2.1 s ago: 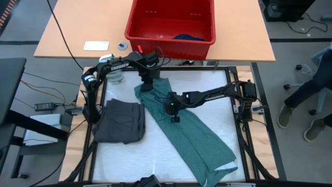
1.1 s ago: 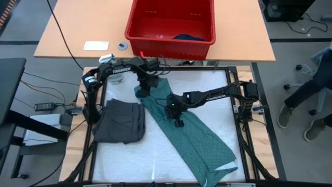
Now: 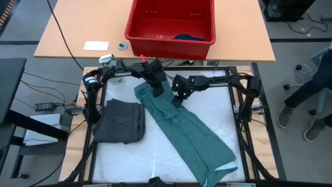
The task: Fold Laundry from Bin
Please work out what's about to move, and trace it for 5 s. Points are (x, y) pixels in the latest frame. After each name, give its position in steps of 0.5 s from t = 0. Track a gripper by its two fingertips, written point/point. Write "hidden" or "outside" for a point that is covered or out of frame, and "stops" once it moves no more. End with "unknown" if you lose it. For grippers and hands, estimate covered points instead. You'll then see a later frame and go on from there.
robot's left gripper: (163, 90)/(163, 91) (167, 88)/(167, 89) (165, 88)/(165, 89) (169, 82)/(169, 82) (180, 112)/(180, 112) (186, 143)/(187, 147) (180, 147)/(181, 151) (172, 152)/(173, 156) (163, 121)/(165, 124) (160, 106)/(162, 109) (169, 100)/(171, 102)
robot's right gripper: (175, 103)/(177, 100) (185, 110)/(187, 108) (198, 125)/(200, 123) (198, 124)/(200, 122) (211, 136)/(209, 133) (211, 145)/(210, 141) (205, 158)/(205, 155) (198, 151)/(198, 148) (180, 118)/(182, 116) (175, 99)/(176, 98) (186, 95)/(187, 95)

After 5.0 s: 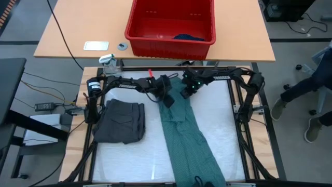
green patterned shirt: (188, 135) (192, 131) (194, 128) (193, 128) (193, 128) (193, 128) (193, 128) (193, 128) (192, 128) (190, 128) (190, 128)
robot's left gripper: (169, 100)/(171, 102) (173, 88)/(175, 90) (182, 93)/(183, 95) (179, 128)/(179, 132) (177, 151)/(176, 156) (181, 159)/(176, 168) (182, 161)/(176, 170) (181, 163)/(175, 169) (177, 168)/(177, 168) (179, 160)/(176, 164) (182, 162)/(177, 169)
robot's right gripper: (186, 95)/(187, 95) (193, 86)/(194, 86) (192, 81)/(193, 80) (202, 113)/(202, 112) (209, 148)/(209, 147) (221, 178)/(218, 169) (220, 178)/(217, 166) (218, 178)/(218, 167) (221, 181)/(220, 171) (213, 176)/(212, 168) (209, 175)/(210, 167)

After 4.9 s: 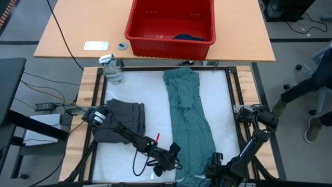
green patterned shirt: (190, 128) (189, 128) (186, 129) (183, 130) (182, 130) (181, 130) (181, 130) (180, 130) (179, 128) (179, 118) (179, 116)
robot's left gripper: (180, 161)/(175, 168) (181, 168)/(176, 174) (179, 167)/(178, 169) (173, 173)/(173, 173) (172, 165)/(172, 165) (168, 167)/(168, 167) (166, 165)/(166, 165) (166, 166)/(166, 166) (173, 166)/(173, 166) (172, 135)/(172, 135) (168, 116)/(169, 117)
robot's right gripper: (209, 174)/(210, 166) (209, 175)/(209, 167) (207, 173)/(207, 167) (205, 176)/(205, 175) (198, 168)/(198, 168) (193, 182)/(193, 174) (187, 185)/(187, 175) (189, 182)/(189, 181) (193, 168)/(193, 168) (193, 140)/(193, 140) (187, 117)/(190, 114)

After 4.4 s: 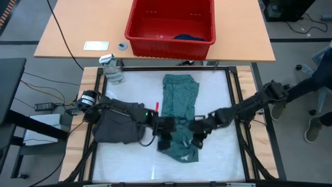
green patterned shirt: (179, 118) (179, 116) (179, 114) (178, 112) (178, 112) (178, 112) (178, 112) (178, 111) (178, 111) (175, 117) (173, 121)
robot's left gripper: (172, 139)/(172, 139) (170, 119)/(171, 119) (160, 114)/(163, 117) (165, 127)/(165, 131) (168, 123)/(168, 127) (171, 107)/(172, 110) (170, 124)/(170, 127) (165, 101)/(167, 103) (161, 130)/(161, 134) (156, 145)/(157, 147) (156, 143)/(158, 146)
robot's right gripper: (193, 143)/(193, 143) (187, 120)/(189, 119) (188, 109)/(192, 107) (188, 136)/(190, 133) (182, 126)/(184, 124) (178, 102)/(181, 101) (179, 104)/(181, 104) (182, 117)/(185, 116) (187, 130)/(190, 128) (191, 149)/(193, 146) (187, 131)/(188, 127)

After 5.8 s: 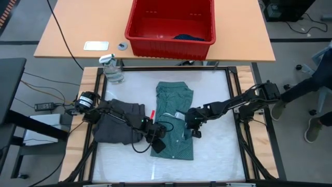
green patterned shirt: (173, 121) (174, 121) (175, 117) stops
robot's left gripper: (156, 144)/(158, 147) (155, 146)/(157, 149) (154, 146)/(156, 149) (153, 146)/(156, 148) (154, 146)/(156, 148) (154, 146)/(156, 148) (154, 146)/(156, 148) (153, 147)/(155, 149) (153, 146)/(155, 149) (154, 143)/(157, 145) (161, 121)/(164, 123)
robot's right gripper: (188, 129)/(188, 129) (191, 129)/(191, 129) (189, 110)/(189, 110) (195, 112)/(197, 109) (188, 117)/(187, 112) (189, 116)/(188, 113) (190, 113)/(190, 113) (188, 119)/(188, 119) (191, 112)/(191, 112) (185, 107)/(186, 104) (190, 105)/(192, 102)

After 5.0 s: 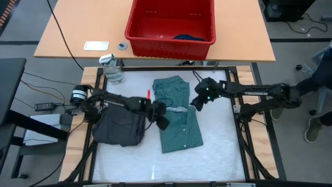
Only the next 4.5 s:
robot's left gripper: (161, 121)/(164, 123) (164, 110)/(167, 113) (164, 114)/(165, 114) (158, 109)/(158, 110) (161, 110)/(164, 113) (181, 114)/(183, 117) (186, 120)/(187, 124) (187, 121)/(187, 124) (187, 121)/(187, 121) (187, 122)/(187, 128)
robot's right gripper: (190, 105)/(192, 102) (195, 121)/(198, 118) (195, 133)/(197, 131) (194, 140)/(196, 138) (194, 141)/(196, 140) (199, 147)/(201, 146) (201, 142)/(203, 141) stops

